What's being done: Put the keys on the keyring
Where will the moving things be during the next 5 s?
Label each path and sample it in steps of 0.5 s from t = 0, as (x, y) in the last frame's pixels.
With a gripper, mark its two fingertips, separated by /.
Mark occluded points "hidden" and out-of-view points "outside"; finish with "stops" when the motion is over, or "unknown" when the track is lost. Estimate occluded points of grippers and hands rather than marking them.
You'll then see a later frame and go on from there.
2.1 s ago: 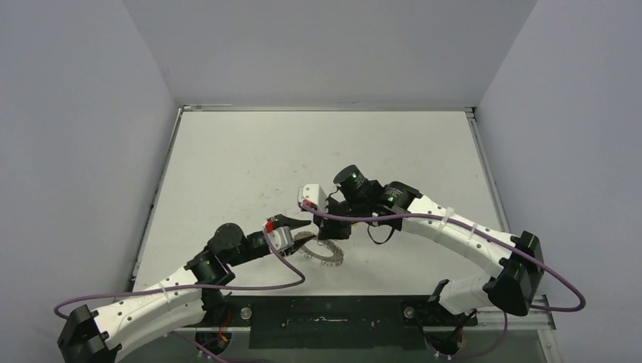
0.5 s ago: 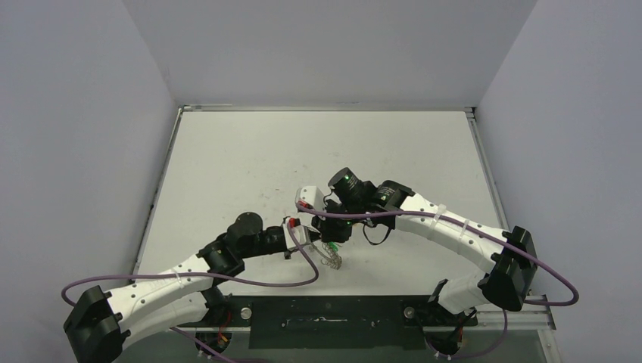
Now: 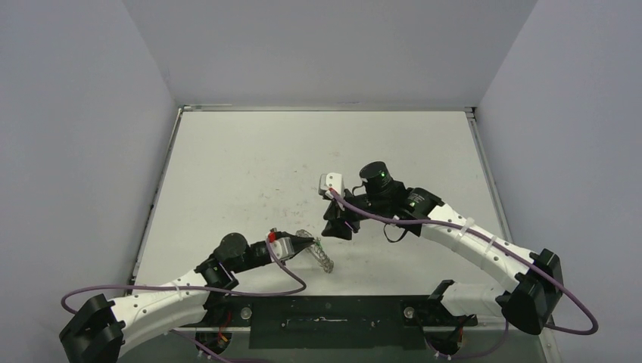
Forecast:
robot's left gripper: (314, 238)/(315, 241) (314, 235)/(315, 238) (313, 235)/(314, 237) (312, 236)/(313, 238) (312, 235)/(313, 237) (312, 235)/(313, 237) (312, 234)/(312, 237) (306, 228)/(310, 238) (311, 227)/(315, 239) (316, 237)/(317, 242) (319, 239)/(320, 245)
robot's right gripper: (322, 233)/(323, 218) (318, 238)/(317, 233) (318, 237)/(318, 235) (315, 244)/(315, 236) (314, 238)/(315, 229) (313, 240)/(313, 232) (312, 240)/(312, 238) (319, 240)/(319, 237) (320, 235)/(320, 233) (321, 242)/(321, 240) (321, 243)/(321, 240)

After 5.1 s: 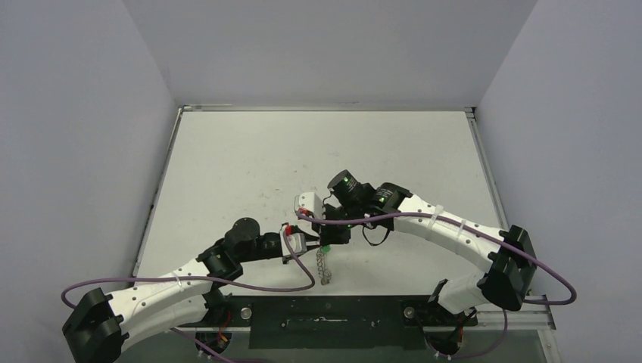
large metal keyring disc: (323, 259) (321, 257) (321, 256) (320, 255) (316, 254) (315, 247) (314, 249) (312, 250) (309, 251) stops
robot's left gripper: (319, 238)/(320, 244) (319, 240)/(319, 242) (319, 239)/(320, 246) (320, 241)/(320, 243) (316, 241)/(317, 244) (314, 235)/(315, 237) (314, 233)/(315, 236) stops
robot's right gripper: (321, 243)/(321, 241) (321, 243)/(321, 241) (320, 243)/(320, 241) (319, 245)/(320, 235) (322, 234)/(323, 223) (320, 240)/(320, 233) (317, 243)/(318, 234) (315, 240)/(315, 237) (314, 245)/(314, 242) (309, 241)/(310, 238) (310, 246)/(310, 243)

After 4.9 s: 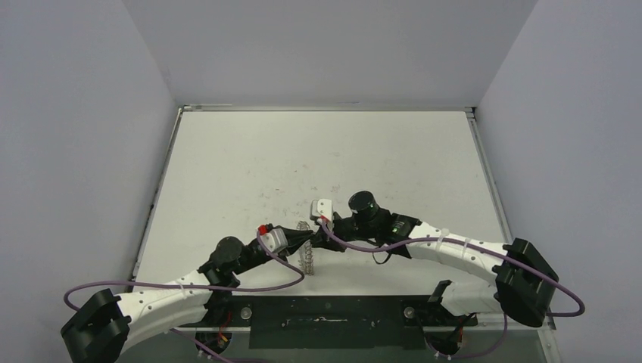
large metal keyring disc: (305, 248) (309, 245) (313, 243) (292, 235) (293, 224) (297, 224) (296, 223) (295, 223) (296, 221) stops
robot's left gripper: (313, 231)/(314, 233) (312, 231)/(313, 233) (306, 230)/(307, 232) (302, 227)/(304, 229) (305, 205)/(314, 214) (275, 198)/(304, 209) (251, 224)/(278, 220) (256, 233)/(279, 226) (265, 232)/(277, 228) (274, 217)/(279, 216) (272, 201)/(287, 201)
robot's right gripper: (310, 245)/(310, 242) (314, 252)/(313, 234) (323, 233)/(329, 207) (328, 219)/(348, 192) (339, 205)/(365, 187) (339, 202)/(367, 191) (321, 221)/(334, 217) (315, 222)/(323, 219) (317, 229)/(323, 227) (317, 237)/(319, 236) (319, 233)/(324, 231)

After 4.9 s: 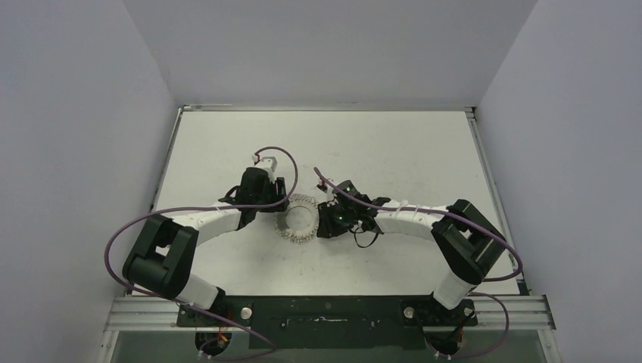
large metal keyring disc: (299, 219) (299, 219) (299, 219) (299, 219) (299, 219) (301, 226) (309, 242) (312, 236) (312, 242) (315, 246) (315, 250)
key with green tag: hidden hidden (330, 212) (330, 212) (329, 213) (315, 231) (321, 260) (305, 256) hidden hidden (319, 273)
robot's left gripper: (272, 201)/(287, 202) (295, 213)/(310, 216) (307, 227)/(316, 229) (310, 231)/(314, 232) (309, 227)/(311, 228) (300, 224)/(302, 225) (309, 230)/(310, 232) (313, 229)/(314, 231) (314, 231)/(315, 233) (317, 229)/(318, 232) (308, 223)/(313, 236)
robot's right gripper: (318, 235)/(323, 233) (324, 225)/(329, 223) (335, 220)/(340, 219) (335, 221)/(340, 219) (333, 218)/(343, 214) (329, 217)/(336, 201) (315, 242)/(315, 221) (314, 237)/(314, 224) (310, 234)/(310, 231) (314, 231)/(314, 229) (316, 229)/(316, 227)

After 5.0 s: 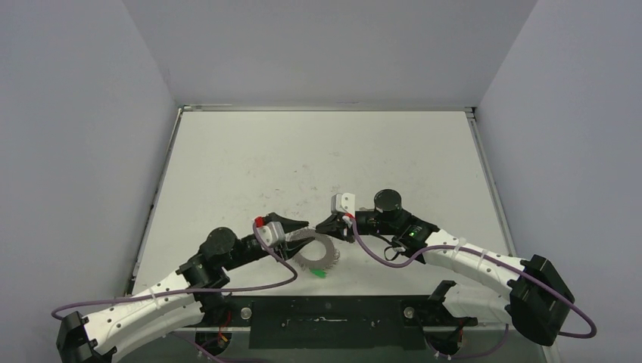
robot's left gripper: (309, 223)/(314, 236) (285, 225)/(298, 235) (272, 251)/(286, 251) (283, 249)/(296, 249) (292, 232)/(305, 235) (277, 233)/(289, 236) (266, 241)/(280, 242) (258, 233)/(274, 232) (246, 231)/(262, 227) (250, 234)/(265, 231) (251, 234)/(266, 231)
robot's right gripper: (315, 229)/(316, 227) (317, 236)/(321, 216) (322, 238)/(333, 216) (330, 229)/(346, 208) (329, 233)/(343, 210) (318, 244)/(328, 222) (298, 251)/(313, 244) (306, 249)/(323, 244) (312, 247)/(324, 243) (304, 260)/(315, 255) (298, 265)/(308, 261)

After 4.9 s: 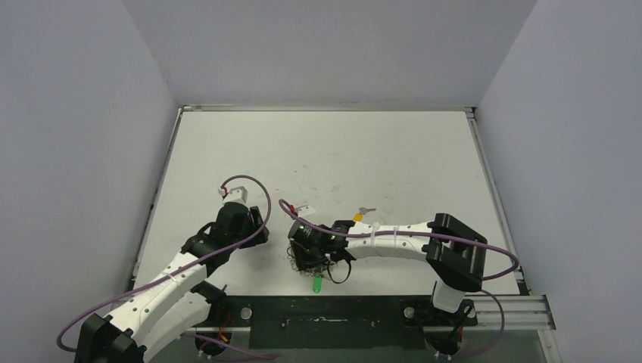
robot's left gripper: (251, 234)/(266, 231) (251, 233)/(266, 230) (251, 233)/(266, 230) (251, 233)/(266, 230) (251, 231)/(266, 229) (251, 232)/(266, 230) (251, 232)/(266, 230) (251, 232)/(266, 230) (252, 232)/(267, 230) (252, 233)/(267, 230) (263, 232)/(276, 232)
robot's right gripper: (299, 265)/(309, 261) (298, 268)/(306, 265) (299, 271)/(304, 269) (299, 272)/(306, 269) (300, 274)/(309, 270) (297, 274)/(305, 271) (296, 277)/(304, 273) (298, 275)/(306, 271) (298, 275)/(306, 271) (295, 274)/(305, 270) (294, 264)/(308, 259)

